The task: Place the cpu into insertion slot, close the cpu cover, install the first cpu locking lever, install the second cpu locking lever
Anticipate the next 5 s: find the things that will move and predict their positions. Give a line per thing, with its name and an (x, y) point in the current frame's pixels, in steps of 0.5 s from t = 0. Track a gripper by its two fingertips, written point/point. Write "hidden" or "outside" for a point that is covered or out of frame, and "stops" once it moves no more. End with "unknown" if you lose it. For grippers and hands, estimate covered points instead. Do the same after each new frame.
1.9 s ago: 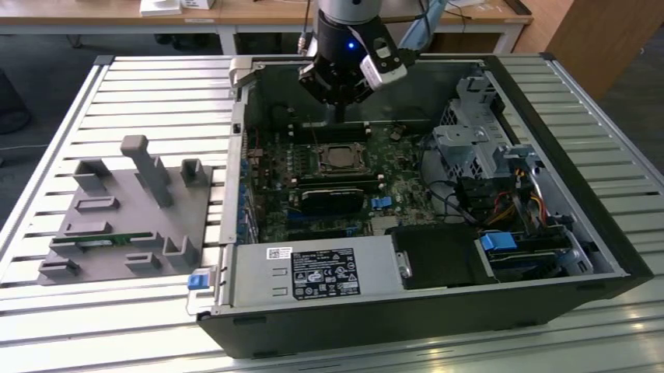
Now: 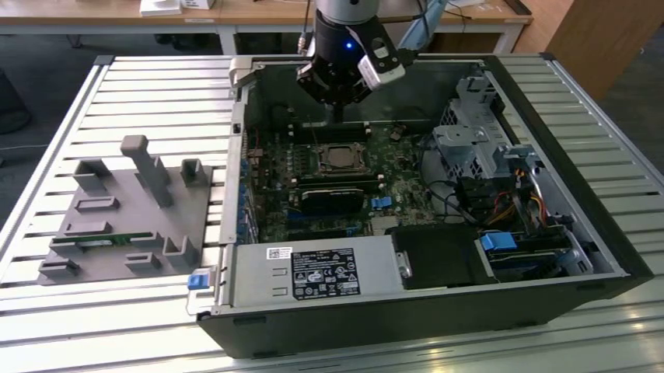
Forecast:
gripper: (336, 127)/(336, 127) (334, 127)/(334, 127) (331, 127)/(331, 127) (329, 127)/(328, 127) (325, 127)/(324, 127) (321, 128)/(320, 128) (320, 130)/(319, 130) (317, 132)/(316, 132) stops

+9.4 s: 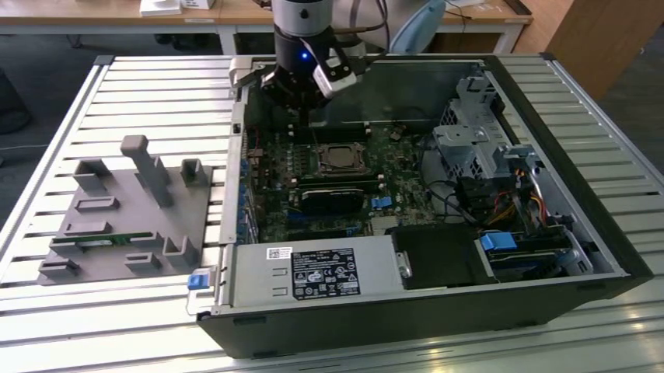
metal CPU locking lever: (314, 132) (314, 132) (316, 131) (317, 131) (318, 131) (319, 131) (321, 131) (327, 133) (333, 136) stops
gripper: (304, 130)/(303, 130) (305, 130)/(305, 130) (309, 129)/(309, 129) (312, 130)/(312, 130) (314, 130)/(314, 130) stops

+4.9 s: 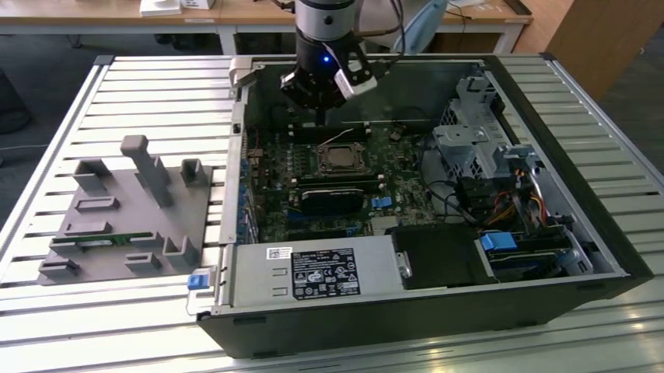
gripper: (319, 128)/(319, 128) (320, 130)/(319, 130) (323, 131)/(322, 131) (326, 133)/(326, 133) (327, 134)/(327, 134) (330, 135)/(329, 135) (332, 135)/(332, 135) (334, 135)/(333, 135) (336, 136)/(336, 136) stops

